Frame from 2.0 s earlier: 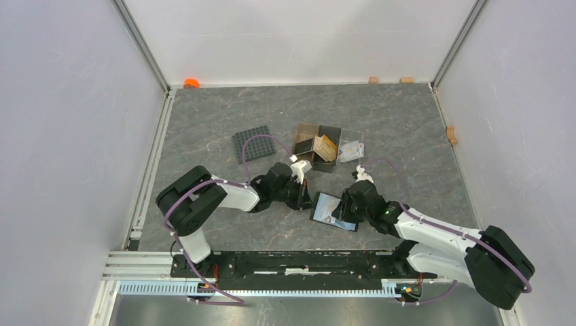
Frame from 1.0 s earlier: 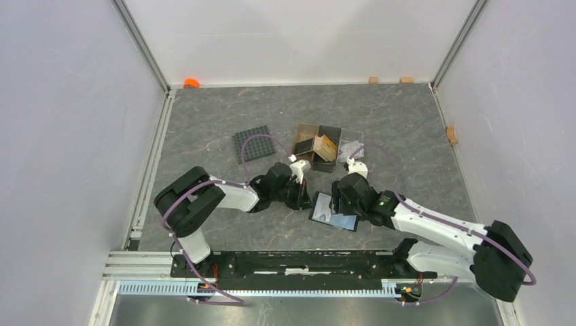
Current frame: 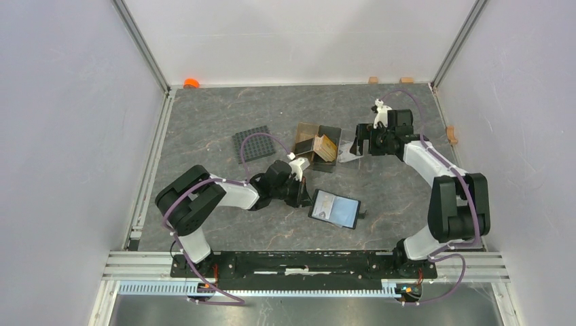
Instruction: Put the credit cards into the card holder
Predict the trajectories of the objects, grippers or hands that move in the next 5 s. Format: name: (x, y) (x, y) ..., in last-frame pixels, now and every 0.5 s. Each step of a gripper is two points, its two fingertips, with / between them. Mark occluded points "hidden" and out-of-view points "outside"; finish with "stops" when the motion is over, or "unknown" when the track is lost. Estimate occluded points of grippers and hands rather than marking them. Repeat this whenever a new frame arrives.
robot's right gripper: (352, 150)/(373, 149) (349, 153)/(367, 153) (356, 147)/(374, 149) (362, 145)/(378, 147) (365, 145)/(375, 146) stops

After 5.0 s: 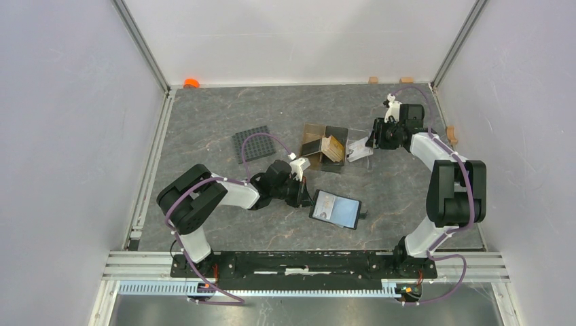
black card holder with blue sleeves: (335, 209) (335, 209) (335, 209) (334, 209) (331, 210) (331, 211) (330, 212) (331, 211) (331, 211) (328, 210) (322, 210)
silver credit card: (359, 148) (362, 147) (362, 147) (363, 144) (364, 135) (339, 168) (314, 200) (306, 214) (306, 213) (313, 212) (313, 211)
robot's left gripper: (314, 204)/(314, 204) (314, 204)/(314, 204) (314, 204)/(314, 204) (314, 205)/(314, 205) (310, 205)/(310, 205) (291, 190)/(306, 198) (292, 195)/(303, 206) (299, 212)/(303, 217) (303, 214)/(303, 214) (316, 214)/(316, 214) (313, 215)/(313, 215)
robot's right gripper: (369, 144)/(377, 144) (374, 143)/(377, 143) (374, 143)/(375, 143) (371, 144)/(371, 144) (372, 132)/(372, 132) (345, 150)/(345, 150) (322, 194)/(322, 194) (313, 207)/(313, 207) (324, 197)/(340, 187) (348, 212)/(367, 210) (350, 208)/(350, 208)

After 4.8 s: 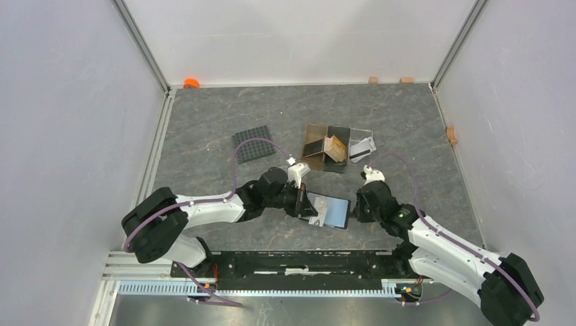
black card holder with blue sleeves: (325, 210) (317, 210) (315, 210) (314, 210) (311, 209) stops
silver credit card: (318, 212) (304, 211) (303, 211) (303, 211) (300, 211) (299, 212) stops
robot's left gripper: (317, 214)/(317, 214) (302, 214)/(302, 214) (299, 213)/(299, 213) (299, 213)/(299, 213) (297, 213)/(297, 213) (295, 213)/(295, 213) (295, 213)/(295, 213) (295, 213)/(295, 213) (295, 213)/(295, 213) stops
robot's right gripper: (354, 211)/(355, 211) (339, 203)/(350, 201) (327, 219)/(344, 211) (317, 221)/(336, 209) (322, 218)/(341, 207) (321, 216)/(335, 210) (323, 217)/(330, 216) (321, 219)/(325, 219) (322, 217)/(323, 217) (328, 211)/(328, 211) (323, 213)/(327, 212)

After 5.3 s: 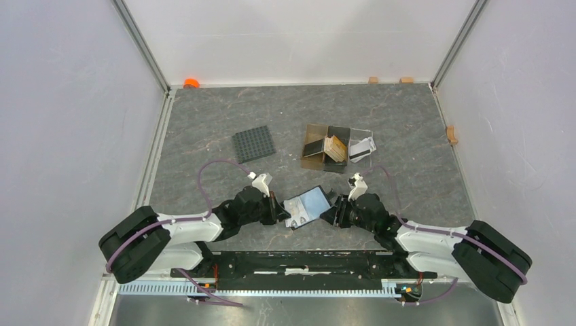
robot's left gripper: (289, 215)/(289, 215) (289, 215)/(289, 215) (289, 215)/(289, 215) (289, 215)/(289, 215) (286, 214)/(286, 214) (298, 213)/(298, 213) (304, 209)/(304, 209) (303, 208)/(303, 208) (301, 208)/(301, 208) stops
robot's right gripper: (321, 215)/(326, 215) (320, 214)/(322, 214) (320, 213)/(321, 213) (317, 210)/(317, 210) (319, 202)/(319, 202) (330, 204)/(330, 204) (328, 191)/(328, 191) (323, 182)/(335, 177) (318, 173)/(325, 168) (324, 176)/(324, 176) (342, 203)/(342, 203)

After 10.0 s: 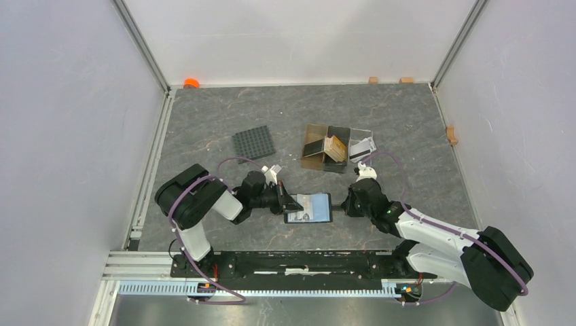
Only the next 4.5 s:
silver credit card: (304, 207) (307, 208) (310, 208) (312, 209) (315, 209) (319, 208) (323, 207) stops
robot's left gripper: (303, 208)/(303, 208) (309, 210)/(309, 210) (307, 209)/(310, 208) (298, 209)/(305, 208) (308, 211)/(315, 210) (314, 211)/(321, 211) (316, 211)/(322, 212) (318, 211)/(324, 213) (313, 203)/(327, 207) (286, 208)/(303, 209)
robot's right gripper: (343, 205)/(343, 205) (343, 205)/(343, 205) (346, 206)/(346, 206) (347, 207)/(347, 207) (347, 207)/(347, 207) (347, 207)/(347, 207) (347, 207)/(347, 207) (348, 207)/(348, 207) (349, 204)/(355, 204) (333, 206)/(338, 205)

